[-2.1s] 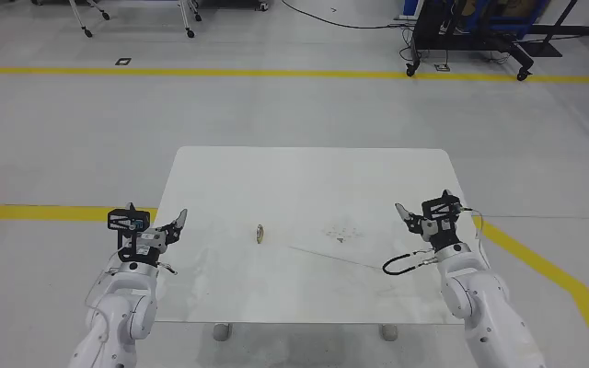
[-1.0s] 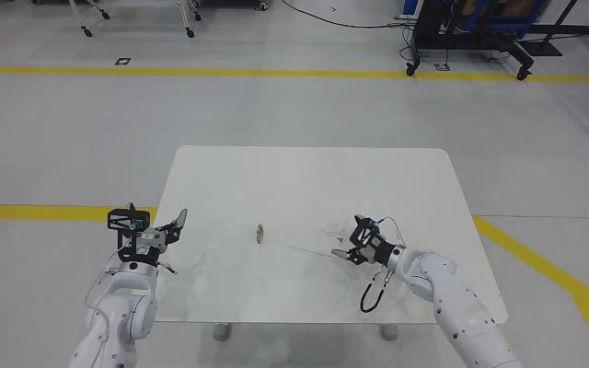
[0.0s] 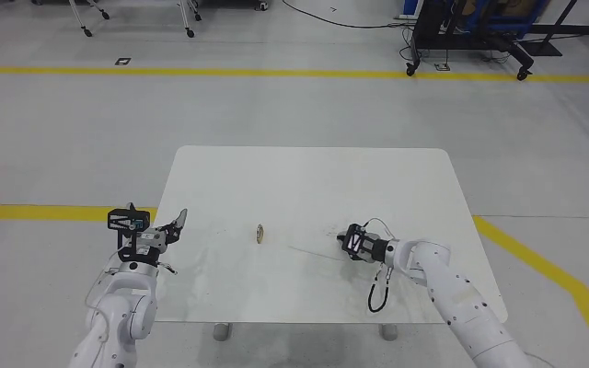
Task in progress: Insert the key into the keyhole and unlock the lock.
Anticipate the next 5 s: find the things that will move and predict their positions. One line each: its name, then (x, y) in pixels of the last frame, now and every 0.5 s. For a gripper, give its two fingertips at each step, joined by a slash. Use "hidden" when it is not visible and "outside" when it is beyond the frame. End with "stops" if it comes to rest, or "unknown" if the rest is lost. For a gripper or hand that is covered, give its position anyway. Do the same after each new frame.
small silver key: (341, 240) (341, 236) (341, 236) (341, 236) (341, 236) (341, 236) (341, 236) (329, 221) (327, 218) (323, 208) (315, 213)
robot's left gripper: (135, 205)/(193, 212) (135, 205)/(193, 212) (166, 196)/(222, 214) (285, 178)/(313, 224) (298, 196)/(315, 240) (297, 202)/(314, 246) (251, 143)/(290, 187) (194, 195)/(245, 225) (195, 191)/(248, 220) (218, 193)/(230, 206) (269, 215)/(264, 229)
robot's right gripper: (337, 239)/(337, 239) (337, 236)/(338, 236) (337, 236)/(338, 236) (337, 236)/(338, 236) (337, 236)/(338, 236) (337, 236)/(338, 236) (337, 236)/(338, 236) (328, 219)/(328, 219) (326, 216)/(326, 216) (326, 203)/(326, 202) (317, 205)/(317, 205)

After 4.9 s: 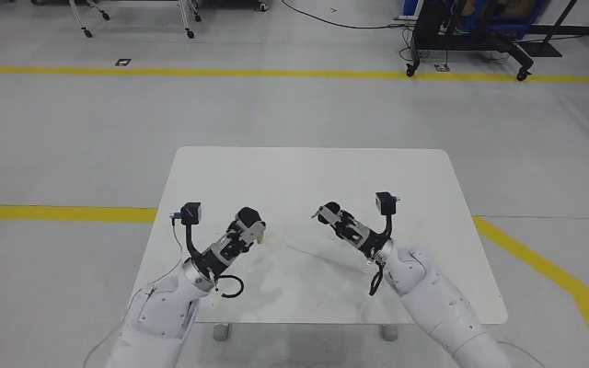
small silver key: (316, 214) (314, 205) (298, 221) (294, 224) (294, 224) (291, 224) (291, 224) (294, 234) (296, 240) (299, 245) (304, 244)
robot's left gripper: (257, 211)/(262, 227) (290, 221)/(289, 235) (295, 222)/(298, 226) (294, 222)/(295, 222) (295, 223)/(295, 223) (293, 223)/(294, 223) (291, 221)/(291, 221) (293, 232)/(293, 232) (297, 244)/(297, 244) stops
robot's right gripper: (320, 207)/(320, 207) (315, 202)/(315, 202) (299, 214)/(299, 214) (295, 217)/(295, 217) (295, 218)/(295, 218) (298, 218)/(291, 218) (314, 218)/(295, 216) (308, 235)/(304, 215) (304, 241)/(303, 232) (302, 244)/(300, 239) (301, 244)/(301, 244)

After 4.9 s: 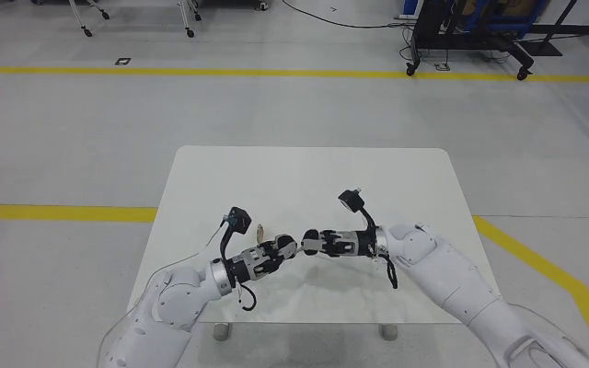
small silver key: (301, 248) (318, 228) (324, 220) (325, 219) (325, 219) (325, 219) (325, 219) (325, 219) (325, 219) (320, 217) (314, 214)
brass padlock: (260, 234) hidden (260, 234) (260, 234) (260, 234) (260, 233) (261, 231) (264, 236) (266, 240) (270, 234) (274, 227)
robot's left gripper: (299, 245)/(300, 246) (281, 225)/(288, 230) (256, 216)/(288, 239) (242, 220)/(282, 245) (254, 223)/(279, 238) (255, 224)/(273, 234) (263, 227)/(264, 228) (265, 233)/(266, 233) (267, 235)/(267, 235) (263, 214)/(263, 214) (273, 211)/(273, 211)
robot's right gripper: (301, 243)/(301, 243) (316, 227)/(316, 227) (328, 213)/(328, 213) (328, 213)/(328, 213) (328, 213)/(328, 213) (328, 213)/(328, 213) (328, 213)/(328, 213) (328, 213)/(328, 213) (328, 213)/(328, 213) (328, 213)/(328, 213) (323, 211)/(323, 211)

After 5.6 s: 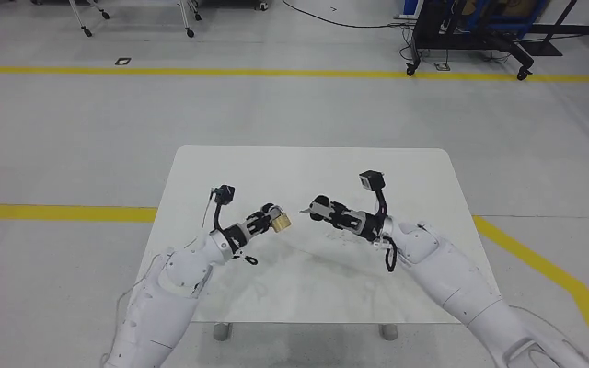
small silver key: (306, 211) (301, 200) (302, 196) (317, 176) (310, 179) (303, 179) (300, 179) stops
brass padlock: (280, 219) (288, 190) (289, 186) (288, 170) (284, 165) (286, 167) stops
robot's left gripper: (282, 209)/(282, 209) (294, 183)/(293, 183) (294, 177)/(294, 177) (288, 158)/(288, 158) (286, 155)/(286, 155) (286, 156)/(286, 156) (288, 158)/(288, 158) stops
robot's right gripper: (310, 205)/(310, 205) (305, 195)/(305, 195) (306, 191)/(306, 191) (323, 173)/(323, 173) (314, 179)/(314, 179) (307, 179)/(307, 179) (304, 178)/(304, 178) (311, 174)/(311, 174) (309, 175)/(309, 175) (306, 175)/(306, 175) (302, 177)/(302, 177)

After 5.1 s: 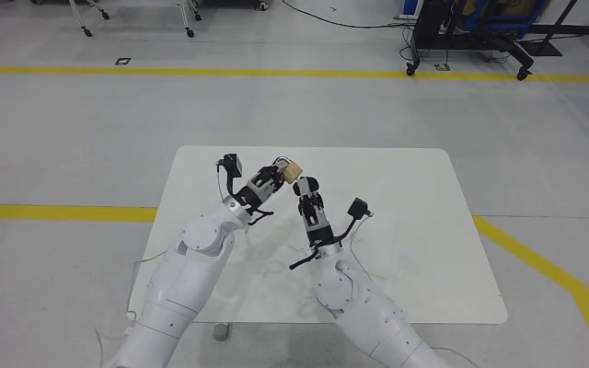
small silver key: (297, 179) (297, 179) (298, 186) (299, 189) (299, 191) (300, 191) (298, 187) (300, 190) stops
brass padlock: (289, 170) (288, 169) (290, 178) (291, 182) (292, 184) (293, 185) (292, 179) stops
robot's left gripper: (292, 159)/(292, 159) (290, 158)/(290, 158) (291, 164)/(291, 164) (298, 177)/(298, 176) (299, 179)/(299, 178) (302, 180)/(302, 180) (295, 168)/(295, 168) (300, 172)/(300, 171) stops
robot's right gripper: (302, 177)/(302, 177) (304, 176)/(311, 177) (313, 178)/(318, 180) (329, 176)/(319, 181) (308, 183)/(308, 183) (305, 183)/(305, 183) (310, 185)/(302, 194) (311, 185)/(297, 200) (303, 192)/(303, 193) stops

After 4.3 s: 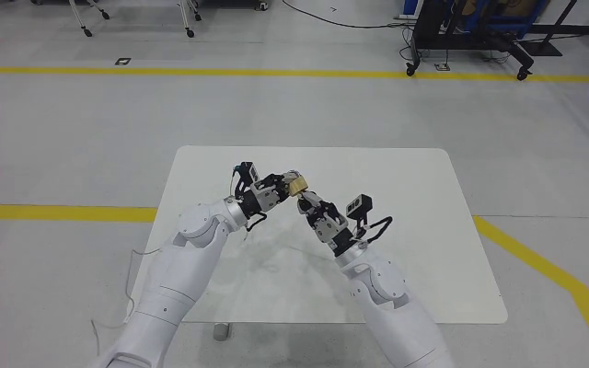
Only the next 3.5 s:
small silver key: (302, 192) (303, 191) (305, 190) (307, 193) (321, 210) (328, 226) (324, 234) (324, 234)
brass padlock: (296, 183) (295, 181) (295, 180) (298, 183) (312, 203) (318, 220) (314, 227) (313, 227)
robot's left gripper: (302, 174)/(302, 174) (302, 172)/(302, 171) (299, 167)/(299, 167) (299, 171)/(299, 170) (320, 204)/(320, 204) (316, 218)/(317, 218) (300, 225)/(330, 216) (283, 179)/(311, 171)
robot's right gripper: (303, 192)/(303, 192) (304, 190)/(303, 190) (306, 189)/(306, 189) (344, 173)/(307, 200) (405, 163)/(355, 188) stops

